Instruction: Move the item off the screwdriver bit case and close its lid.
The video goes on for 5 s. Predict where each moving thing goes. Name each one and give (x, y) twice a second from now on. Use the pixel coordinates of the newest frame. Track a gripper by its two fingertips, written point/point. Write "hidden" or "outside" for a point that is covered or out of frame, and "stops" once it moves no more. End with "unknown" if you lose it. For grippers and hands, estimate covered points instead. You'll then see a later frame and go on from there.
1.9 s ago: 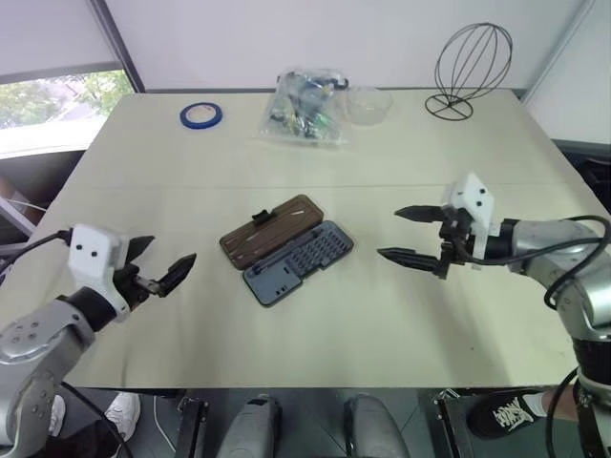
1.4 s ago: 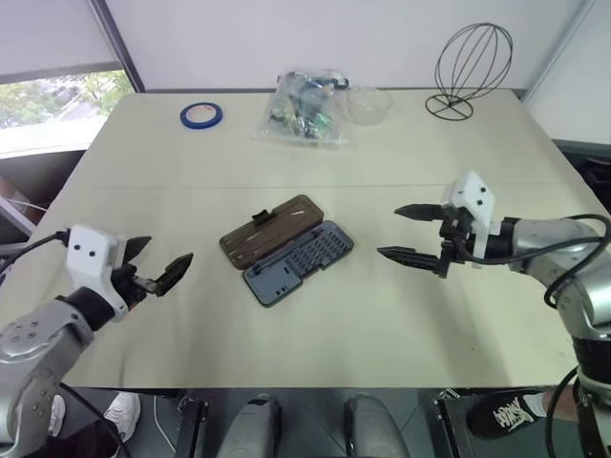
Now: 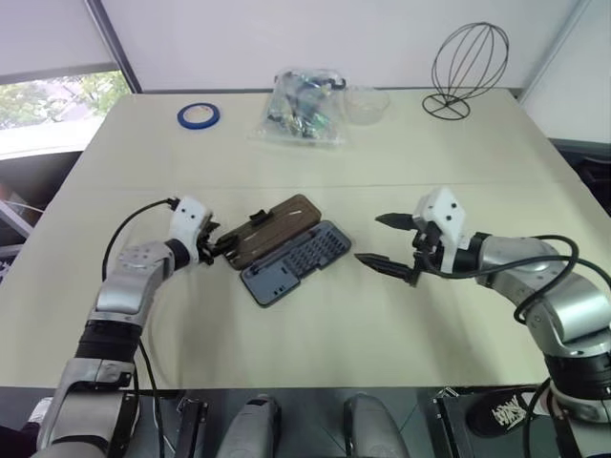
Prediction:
screwdriver bit case with brown lid: (286, 250) (277, 239) (306, 252) (329, 263) (332, 264) (330, 263) stops
left gripper: (221, 224)/(239, 238) (225, 228)/(229, 232) (260, 222)/(262, 226) (291, 222)/(294, 226) (295, 208)/(298, 211) (285, 177)/(287, 178) (220, 202)/(223, 204) (228, 214)/(231, 216) (259, 241)/(261, 244) (289, 269)/(291, 273) (291, 273)/(293, 276)
right gripper: (375, 219)/(354, 255) (376, 217)/(356, 253) (375, 211)/(354, 248) (380, 215)/(357, 252) (381, 216)/(358, 252) (379, 215)/(355, 251) (381, 180)/(350, 204) (364, 185)/(335, 210) (357, 190)/(332, 213) (350, 195)/(329, 216) (358, 206)/(345, 222)

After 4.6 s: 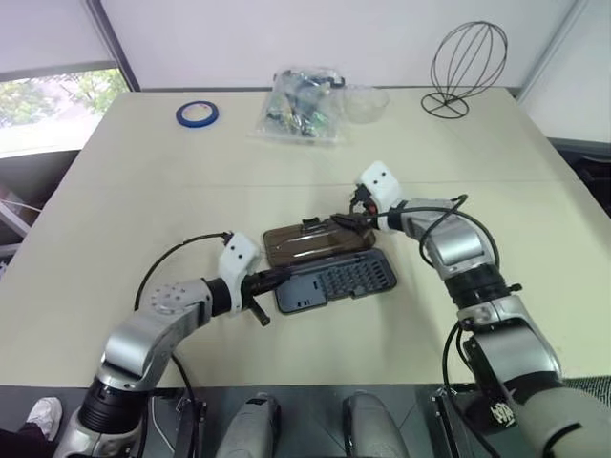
left gripper: (289, 271)/(291, 275) (291, 273)/(293, 277) (291, 273)/(293, 277) (289, 272)/(291, 276) (287, 269)/(289, 273) (289, 258)/(291, 261) (263, 223)/(266, 226) (235, 197)/(238, 199) (258, 214)/(260, 216) (267, 220)/(268, 223) (269, 231)/(271, 234)
right gripper: (350, 195)/(329, 216) (360, 209)/(348, 223) (354, 211)/(347, 225) (353, 214)/(350, 225) (363, 207)/(362, 219) (368, 204)/(367, 216) (370, 204)/(368, 216) (369, 205)/(368, 217) (367, 205)/(367, 217) (378, 201)/(370, 224) (403, 201)/(383, 239)

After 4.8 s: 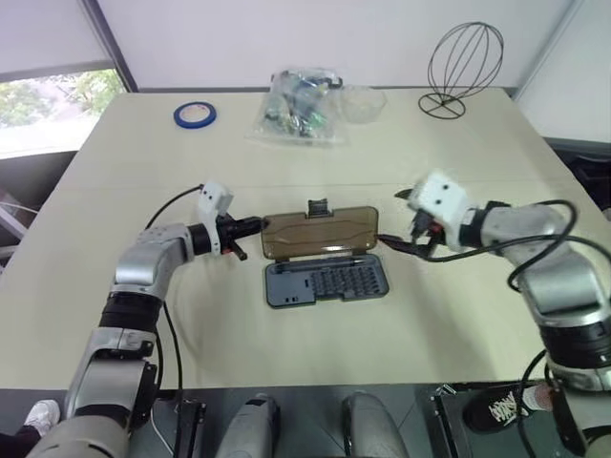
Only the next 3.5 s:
screwdriver bit case with brown lid: (325, 256) (327, 275) (329, 278) (330, 279) (330, 279) (328, 279) (324, 279) (319, 280)
left gripper: (268, 220)/(270, 223) (269, 247)/(271, 250) (277, 229)/(279, 232) (298, 220)/(300, 223) (323, 229)/(325, 232) (333, 239)/(335, 242) (336, 244)/(338, 247) (338, 249)/(340, 252)
right gripper: (394, 195)/(376, 236) (417, 210)/(394, 243) (403, 239)/(389, 262) (374, 296)/(369, 306) (348, 315)/(346, 319) (336, 306)/(334, 311) (327, 303)/(324, 307) (317, 300)/(314, 303)

